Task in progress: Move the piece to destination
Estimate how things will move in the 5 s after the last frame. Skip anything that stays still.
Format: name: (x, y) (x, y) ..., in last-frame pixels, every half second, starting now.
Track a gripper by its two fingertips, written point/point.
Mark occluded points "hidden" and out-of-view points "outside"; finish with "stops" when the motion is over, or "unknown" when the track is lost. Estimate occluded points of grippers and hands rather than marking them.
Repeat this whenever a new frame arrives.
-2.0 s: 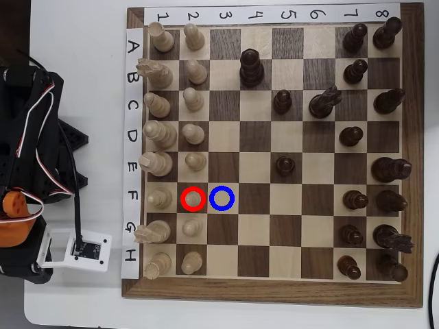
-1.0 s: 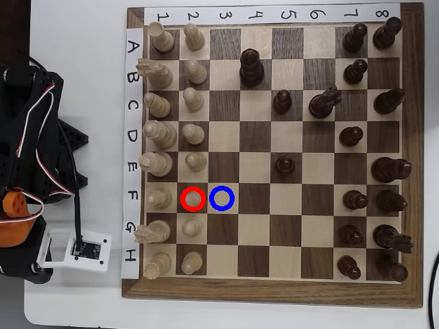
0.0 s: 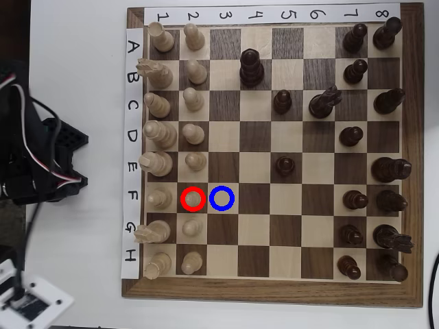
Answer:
gripper: outside (66, 301)/outside (105, 267)/(92, 298) (141, 224)/(129, 318) (157, 228)/(153, 266) (156, 209)/(157, 229) (146, 197)/(147, 217) (151, 190)/(152, 210) (154, 189)/(156, 207) (158, 192)/(159, 207) (160, 192)/(160, 205)

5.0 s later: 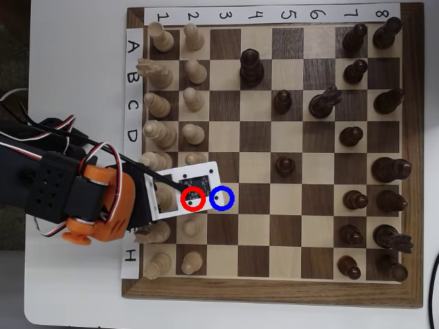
gripper: (160, 192)/(160, 205) (159, 192)/(160, 206) (162, 191)/(163, 207) (168, 187)/(170, 204) (174, 198)/(175, 215) (175, 205)/(175, 221) (178, 198)/(179, 214) (186, 191)/(188, 207) (194, 191)/(196, 206) (194, 189)/(196, 203) (194, 193)/(195, 205)

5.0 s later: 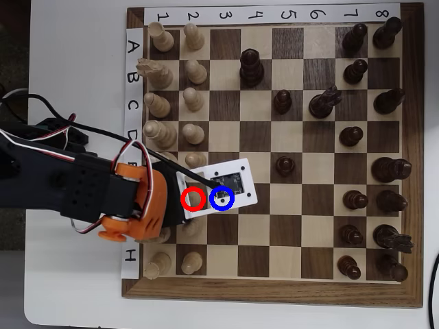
light wooden pawn: (193, 199) (193, 199) (197, 197) (216, 197) (223, 198) stops
gripper: (194, 193)/(195, 205) (193, 194)/(194, 201) (198, 190)/(199, 197) (219, 191)/(220, 199) (228, 193)/(228, 200) (229, 194)/(229, 201) (223, 196)/(224, 203) (225, 188)/(228, 212) (202, 195)/(206, 221) (113, 260)/(112, 261) outside

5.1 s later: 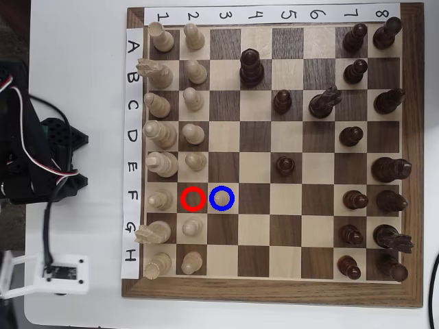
gripper: outside (45, 304)/(45, 304) (45, 278)/(45, 278) (46, 273)/(46, 274) stops

